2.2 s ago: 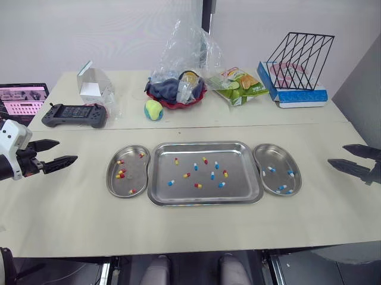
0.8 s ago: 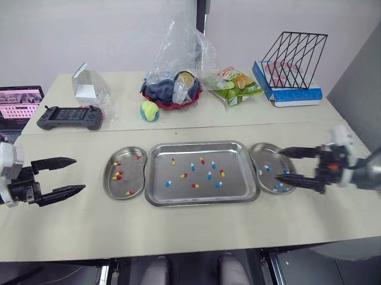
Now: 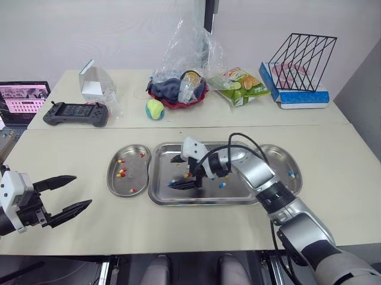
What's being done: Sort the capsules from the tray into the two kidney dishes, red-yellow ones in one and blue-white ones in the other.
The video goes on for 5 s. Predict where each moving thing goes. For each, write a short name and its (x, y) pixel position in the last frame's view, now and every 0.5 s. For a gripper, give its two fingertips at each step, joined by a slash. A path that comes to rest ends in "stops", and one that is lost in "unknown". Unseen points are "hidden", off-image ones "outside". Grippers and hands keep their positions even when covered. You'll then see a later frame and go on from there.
blue-white capsule: (172, 182) (171, 182) (170, 183) (175, 175) (213, 145) (274, 159) (273, 171) (271, 183) stops
left gripper: (77, 177)/(92, 200) (77, 175)/(92, 198) (75, 172)/(92, 195) (77, 170)/(93, 192) (86, 161)/(100, 182) (93, 152)/(104, 172) (88, 154)/(100, 173) (83, 155)/(96, 174) (70, 158)/(85, 174) (63, 160)/(81, 175) (83, 154)/(100, 171)
right gripper: (170, 161)/(168, 186) (167, 173)/(167, 188) (169, 177)/(168, 189) (173, 173)/(173, 179) (211, 144)/(211, 148) (279, 154)/(276, 159) (302, 151)/(291, 161) (326, 148)/(307, 162) (357, 162)/(333, 171) (365, 165)/(341, 173) (305, 156)/(292, 176)

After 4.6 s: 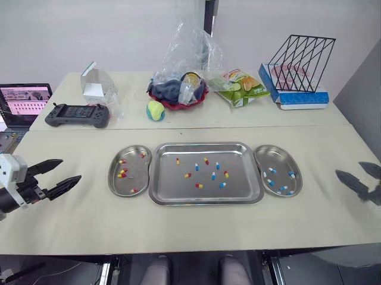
red-yellow capsule: (178, 162) (179, 161) (181, 161) (183, 160) (183, 160) (184, 160) (184, 160) (184, 160) (185, 160) (170, 159) (144, 159)
left gripper: (64, 160)/(82, 176) (88, 153)/(104, 170) (132, 146)/(145, 165) (171, 142)/(180, 161) (181, 150)/(188, 164) (184, 154)/(189, 164) (184, 154)/(188, 163) (184, 156)/(188, 165) (185, 156)/(188, 162) (169, 156)/(171, 160) (143, 156)/(145, 161)
right gripper: (358, 162)/(335, 170) (292, 154)/(281, 177) (302, 168)/(291, 193) (312, 180)/(299, 206) (318, 181)/(301, 205) (317, 178)/(300, 201) (315, 176)/(297, 198) (313, 175)/(296, 197) (312, 174)/(294, 196) (306, 171)/(290, 194) (298, 167)/(284, 191)

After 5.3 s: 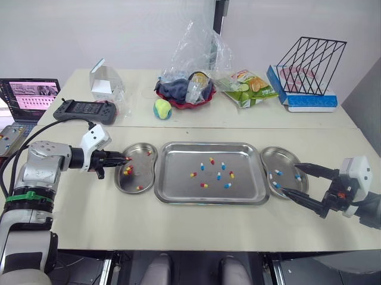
red-yellow capsule: (129, 159) (131, 163) (133, 167) stops
left gripper: (127, 156)/(129, 162) (132, 157)/(136, 164) (130, 152)/(137, 166) (99, 152)/(113, 166) (51, 160)/(73, 167) (80, 150)/(99, 163) (129, 136)/(141, 158) (164, 141)/(173, 161) (190, 157)/(196, 170) (194, 165)/(199, 174) (196, 169)/(199, 177)
right gripper: (293, 165)/(280, 189) (293, 165)/(280, 189) (294, 164)/(281, 188) (308, 163)/(292, 183) (332, 163)/(311, 175) (328, 163)/(307, 177) (316, 164)/(298, 181) (314, 165)/(296, 184) (319, 168)/(298, 187) (322, 169)/(300, 188) (323, 169)/(301, 188)

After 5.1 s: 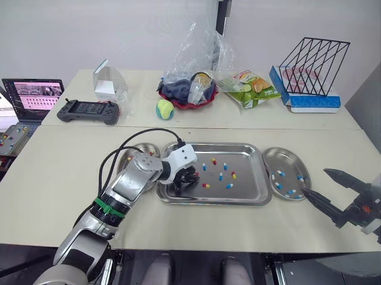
red-yellow capsule: (195, 175) (195, 175) (161, 141) (154, 153) (147, 164) (143, 167) (142, 168) (143, 167) (144, 167) stops
left gripper: (196, 170)/(199, 178) (196, 172)/(198, 175) (161, 139)/(163, 142) (150, 148)/(154, 155) (139, 157)/(145, 168) (104, 139)/(118, 152) (101, 130)/(117, 146) (124, 132)/(136, 151) (146, 135)/(155, 157) (174, 147)/(177, 171) (205, 166)/(201, 191)
right gripper: (323, 169)/(301, 188) (322, 169)/(300, 188) (317, 165)/(296, 183) (313, 162)/(293, 181) (309, 158)/(290, 178) (317, 154)/(297, 171) (320, 154)/(300, 170) (317, 157)/(297, 174) (314, 160)/(295, 177) (310, 168)/(290, 186) (305, 178)/(285, 198)

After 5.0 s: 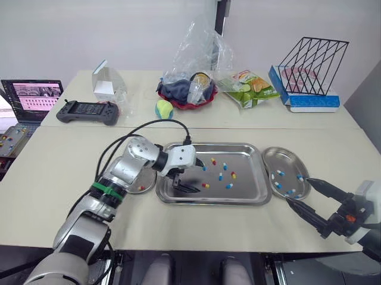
red-yellow capsule: (205, 185) (205, 185) (206, 183) (195, 160) (149, 164) (142, 168) (145, 170) stops
left gripper: (205, 166)/(201, 191) (209, 175)/(208, 189) (208, 181)/(208, 186) (195, 158)/(196, 162) (149, 162)/(150, 166) (138, 163)/(140, 174) (135, 155)/(139, 174) (144, 139)/(149, 162) (172, 135)/(175, 159) (176, 143)/(178, 167) (136, 145)/(145, 164)
right gripper: (305, 178)/(285, 198) (304, 178)/(285, 197) (305, 178)/(285, 196) (304, 175)/(284, 192) (290, 167)/(273, 186) (286, 166)/(270, 185) (285, 167)/(270, 186) (292, 169)/(276, 189) (309, 176)/(291, 195) (323, 181)/(302, 198) (332, 180)/(309, 194)

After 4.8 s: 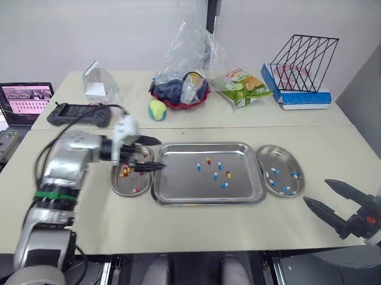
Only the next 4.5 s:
blue-white capsule: (198, 167) (201, 167) (201, 167) (199, 167) (202, 167) (200, 167) (199, 167) (198, 167) (196, 167) (225, 154)
left gripper: (162, 142)/(167, 166) (96, 148)/(112, 161) (71, 154)/(90, 165) (73, 160)/(89, 175) (84, 174)/(96, 194) (95, 165)/(108, 187) (96, 165)/(109, 187) (96, 166)/(109, 190) (94, 168)/(108, 190) (101, 166)/(113, 189)
right gripper: (324, 180)/(303, 197) (343, 179)/(318, 191) (343, 175)/(319, 186) (331, 169)/(310, 182) (277, 150)/(264, 172) (205, 153)/(190, 171) (201, 158)/(191, 169) (197, 164)/(191, 172) (194, 164)/(192, 169) (225, 151)/(223, 155)

